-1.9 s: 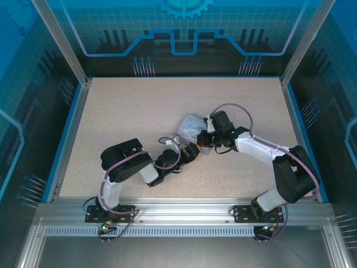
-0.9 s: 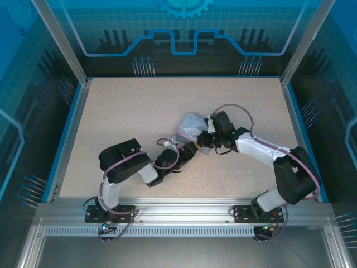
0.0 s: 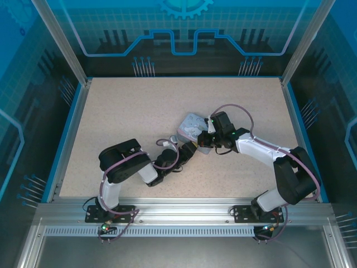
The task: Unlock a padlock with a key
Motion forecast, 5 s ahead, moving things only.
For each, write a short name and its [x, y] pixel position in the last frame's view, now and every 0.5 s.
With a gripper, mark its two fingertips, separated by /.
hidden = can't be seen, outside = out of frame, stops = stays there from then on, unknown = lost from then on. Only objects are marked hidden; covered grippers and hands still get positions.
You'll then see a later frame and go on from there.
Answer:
small blue padlock: hidden hidden [192, 145] [192, 145] [192, 146] [199, 145] [200, 146] [201, 146] [201, 145] stops
robot's left gripper: [191, 146]/[195, 142] [192, 145]/[195, 142] [190, 148]/[193, 144] [191, 146]/[192, 144] [190, 144]/[191, 144] [196, 142]/[196, 142] [198, 143]/[198, 143] [198, 143]/[198, 143] stops
robot's right gripper: [200, 141]/[200, 141] [200, 141]/[200, 141] [200, 141]/[200, 141] [200, 141]/[200, 141] [206, 144]/[206, 144] [205, 157]/[205, 157] [206, 157]/[206, 157] [207, 157]/[207, 157] [205, 154]/[205, 154] [205, 152]/[205, 152] [206, 151]/[206, 151]

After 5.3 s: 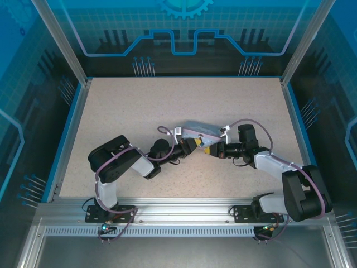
light blue tin box: [201, 136] [201, 135] [201, 134] [200, 133] [200, 132] [201, 131] [200, 131] stops

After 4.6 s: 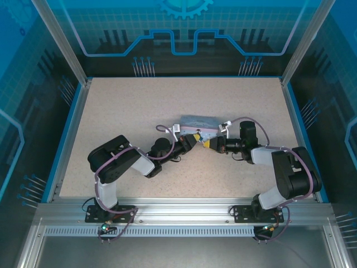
light blue tin box: [199, 129] [199, 128] [198, 128] [198, 126] [196, 130] [195, 128] [194, 128] [192, 126] [194, 124] [197, 125] [197, 124]
small blue padlock: [200, 137] [200, 137] [199, 136] [199, 135] [197, 137] [195, 138] [195, 138] [194, 137] [196, 130] [199, 132] [200, 134]
small silver key: [203, 143] [203, 142] [202, 141] [202, 140] [201, 142] [199, 143] [199, 143] [197, 141] [199, 136] [202, 138] [203, 139]
robot's left gripper: [198, 135]/[198, 135] [198, 135]/[198, 135] [197, 134]/[197, 134] [197, 133]/[197, 133] [195, 136]/[195, 135] [193, 137]/[194, 136] [193, 136]/[193, 136] [191, 135]/[192, 135] [193, 129]/[193, 129] [196, 131]/[196, 131] [197, 132]/[198, 132]
robot's right gripper: [204, 144]/[205, 144] [205, 143]/[205, 143] [204, 142]/[204, 142] [204, 140]/[204, 140] [203, 142]/[203, 142] [201, 142]/[201, 143] [200, 143]/[200, 143] [199, 141]/[199, 141] [199, 136]/[199, 136] [203, 138]/[203, 138] [205, 138]/[205, 138]

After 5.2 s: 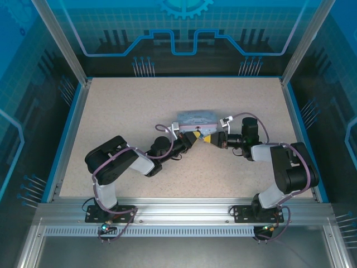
light blue tin box: [197, 124] [197, 124] [196, 125] [195, 129] [196, 135] [192, 131] stops
small blue padlock: [200, 135] [200, 135] [198, 137] [197, 140] [195, 147] [190, 141] [189, 141] hidden hidden hidden [190, 143]
small silver key: [204, 139] [204, 139] [202, 141] [201, 145] [199, 151] [193, 146] hidden hidden hidden hidden [193, 148]
robot's left gripper: [198, 133]/[198, 133] [198, 133]/[198, 133] [196, 133]/[196, 132] [195, 139]/[195, 139] [192, 143]/[193, 143] [187, 138]/[187, 138] [187, 139]/[187, 138] [187, 139]/[187, 138] [186, 137]/[186, 137] [186, 137]/[187, 137] [188, 140]/[188, 140]
robot's right gripper: [205, 138]/[205, 138] [205, 137]/[205, 137] [201, 136]/[201, 136] [203, 138]/[205, 140] [206, 137]/[211, 135] [198, 151]/[204, 145] [197, 149]/[201, 143] [194, 144]/[197, 141] [194, 142]/[194, 142] [193, 143]/[193, 143] [193, 148]/[194, 148]

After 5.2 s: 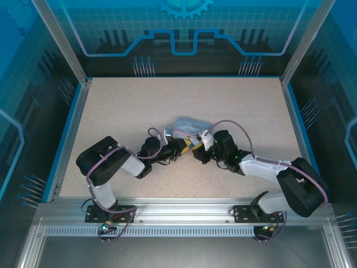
light blue tin box: [192, 132] [191, 134] [190, 134] [190, 135] [183, 132] [177, 128] stops
small blue padlock: [190, 144] [187, 150] [186, 150] [185, 151] [182, 149] [180, 146] hidden hidden hidden [179, 143] [179, 143]
small silver key: [194, 149] [191, 154] [189, 155] [187, 157] [185, 154] [183, 151] hidden hidden hidden hidden hidden
robot's left gripper: [188, 141]/[188, 141] [185, 146]/[185, 146] [181, 150]/[185, 146] [166, 141]/[172, 137] [145, 141]/[154, 136] [137, 140]/[147, 134] [146, 118]/[152, 113] [158, 110]/[164, 106] [168, 112]/[174, 109] [166, 118]/[172, 115] [167, 123]/[173, 120]
robot's right gripper: [193, 149]/[195, 148] [197, 149]/[206, 144] [200, 148]/[211, 144] [199, 141]/[215, 141] [184, 124]/[198, 125] [188, 123]/[206, 118] [177, 156]/[191, 146] [175, 152]/[186, 145] [177, 149]/[186, 144] [189, 147]/[198, 142] [184, 151]/[191, 146]

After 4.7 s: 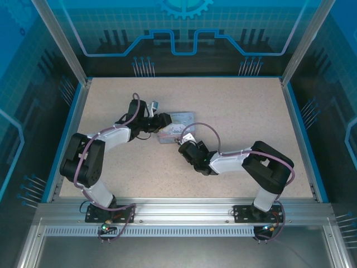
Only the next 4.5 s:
light blue tin box: [176, 128] [176, 128] [176, 128] [176, 128] [176, 128] [176, 128] [176, 128] [177, 128] [182, 132] [184, 136]
small blue padlock: [179, 143] [179, 143] hidden hidden hidden [181, 142] [181, 142] [182, 142] [187, 146] [190, 149]
robot's left gripper: [166, 123]/[171, 120] [167, 123]/[173, 120] [168, 123]/[174, 120] [169, 123]/[174, 120] [168, 125]/[173, 122] [173, 134]/[177, 131] [166, 115]/[173, 111] [169, 119]/[177, 117] [177, 130]/[186, 130] [175, 131]/[184, 130]
robot's right gripper: [191, 148]/[200, 144] [183, 148]/[189, 143] [180, 148]/[185, 143] [176, 150]/[177, 148] [182, 149]/[189, 142] [187, 152]/[196, 143] [186, 159]/[199, 147] [186, 157]/[201, 144] [187, 163]/[201, 149] [190, 162]/[204, 147]

